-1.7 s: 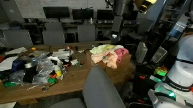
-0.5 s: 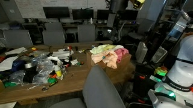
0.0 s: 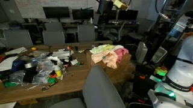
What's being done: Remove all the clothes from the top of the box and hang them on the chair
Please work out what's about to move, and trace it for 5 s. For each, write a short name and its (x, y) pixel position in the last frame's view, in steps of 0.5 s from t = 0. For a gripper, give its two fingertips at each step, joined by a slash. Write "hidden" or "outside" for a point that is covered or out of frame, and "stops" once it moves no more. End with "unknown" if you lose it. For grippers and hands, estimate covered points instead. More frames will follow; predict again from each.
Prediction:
gripper: (103, 30)/(96, 32) (99, 36)/(92, 40) (99, 41)/(92, 45) (100, 46)/(93, 50) (100, 52)/(92, 54) (100, 55)/(93, 58) (101, 56)/(94, 59) (101, 58)/(94, 60) (99, 59)/(96, 60) (97, 58)/(96, 58) (95, 50)/(95, 50)

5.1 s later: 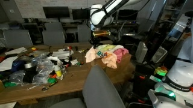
peach printed T-shirt: (102, 57) (96, 51) (99, 48) (102, 45) (106, 43) (117, 54) (119, 56) (122, 58) (122, 60) (116, 65) (111, 70)
gripper: (95, 48)/(94, 48) (95, 32)/(94, 32) (97, 14)/(97, 14) (105, 7)/(105, 7) (117, 16)/(117, 16) (126, 26)/(126, 26) (133, 33)/(133, 33) (136, 33)/(136, 34) (134, 33)/(134, 33) (126, 39)/(126, 39) (115, 45)/(115, 45)

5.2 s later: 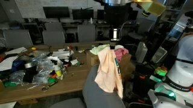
peach printed T-shirt: (109, 71) (105, 76) (102, 80) (101, 82) (101, 85) (104, 91) stops
gripper: (112, 47)/(112, 48) (102, 53)/(102, 53) (96, 60)/(97, 61) (96, 62)/(96, 63) (96, 68)/(96, 68) (95, 66)/(97, 72) (91, 57)/(95, 68) (94, 32)/(92, 37) (100, 28)/(95, 31) (107, 36)/(100, 38) (113, 44)/(104, 46)

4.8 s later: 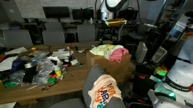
gripper: (111, 41)/(102, 43) (115, 48)/(106, 50) (119, 54)/(109, 56) (120, 56)/(111, 57) (118, 54)/(109, 54) (117, 58)/(109, 59) (117, 59)/(109, 60) (115, 59)/(108, 60) (115, 59)/(107, 60) (112, 60)/(108, 60) (110, 60)/(110, 60)

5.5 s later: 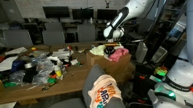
pink garment: (118, 55) (116, 53) (113, 50) (112, 48) (114, 49) (116, 52) (114, 58) (111, 64) (107, 69) (104, 72) (102, 71)
gripper: (110, 57)/(109, 57) (110, 51)/(110, 51) (112, 42)/(111, 42) (114, 33)/(114, 33) (119, 29)/(118, 29) (123, 31)/(123, 31) (122, 39)/(121, 39) (116, 49)/(115, 49) (106, 54)/(106, 54) (100, 56)/(100, 57) (98, 55)/(98, 56)

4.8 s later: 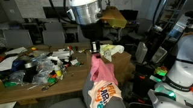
pink garment: (103, 72) (101, 71) (99, 86) stops
gripper: (99, 56)/(99, 57) (97, 53)/(97, 54) (97, 48)/(97, 56) (97, 39)/(95, 48) (102, 26)/(96, 30) (106, 31)/(98, 33) (109, 39)/(101, 41) (111, 45)/(103, 47) (111, 49)/(103, 50) (111, 53)/(104, 54) (112, 54)/(105, 55)

